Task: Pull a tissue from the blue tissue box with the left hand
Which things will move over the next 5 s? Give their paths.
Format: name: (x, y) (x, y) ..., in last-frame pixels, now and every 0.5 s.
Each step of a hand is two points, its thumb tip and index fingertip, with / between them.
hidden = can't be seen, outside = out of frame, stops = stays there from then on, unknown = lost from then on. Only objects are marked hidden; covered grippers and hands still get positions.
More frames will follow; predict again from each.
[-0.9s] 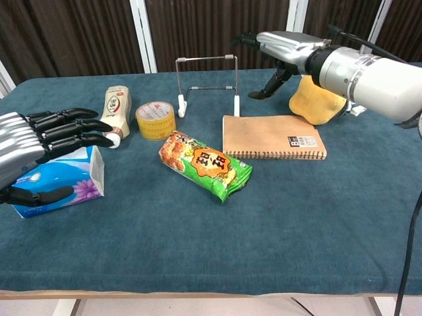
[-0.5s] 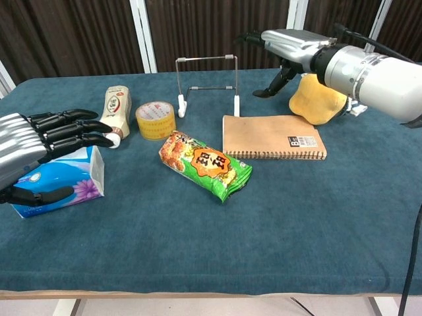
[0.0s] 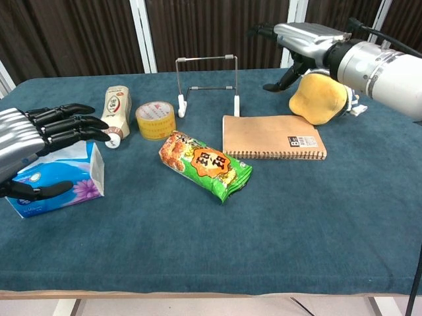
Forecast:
blue tissue box: (56, 179) (56, 179) (56, 179) (56, 179) (56, 179) (56, 179) (56, 179) (56, 179) (56, 179) (64, 182) (64, 182)
white tissue: (48, 152) (48, 152) (48, 152) (48, 152) (48, 152) (48, 152) (48, 152) (50, 150) (54, 147) (53, 132) (44, 103)
left robot hand: (72, 184)/(109, 138) (44, 177)/(78, 127) (16, 177)/(49, 126) (0, 179)/(27, 127) (14, 174)/(29, 126) (43, 175)/(49, 136) (40, 167)/(46, 136) (37, 156)/(41, 142) (40, 145)/(42, 138) (40, 109)/(42, 103) (3, 53)/(4, 48)
right robot hand: (264, 87)/(249, 33) (349, 65)/(341, 12) (400, 51)/(397, 0) outside outside outside outside outside outside outside outside

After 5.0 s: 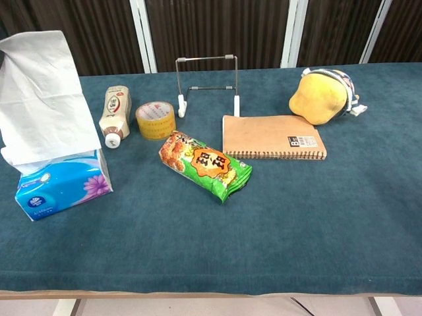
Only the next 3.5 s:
white tissue: (44, 103) (24, 109) (15, 131) (12, 139) (17, 145) (23, 151) (29, 157) (29, 157)

